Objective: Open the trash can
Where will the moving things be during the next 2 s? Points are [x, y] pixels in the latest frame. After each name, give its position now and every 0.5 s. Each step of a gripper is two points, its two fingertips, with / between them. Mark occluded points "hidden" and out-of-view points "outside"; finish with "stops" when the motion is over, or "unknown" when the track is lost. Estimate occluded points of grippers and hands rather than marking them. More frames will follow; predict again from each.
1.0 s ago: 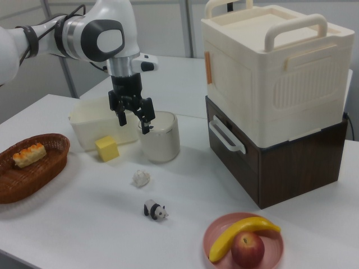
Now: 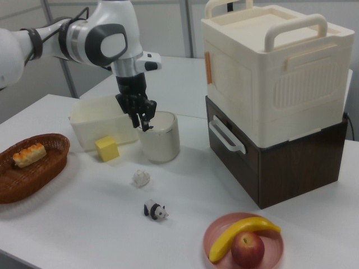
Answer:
small white trash can: [159, 137] [159, 137] [159, 137] [158, 132] [158, 128]
black robot gripper: [136, 127]/[145, 131] [152, 128]/[155, 129] [150, 129]/[153, 130] [149, 127]/[152, 128] [148, 124]/[151, 126]

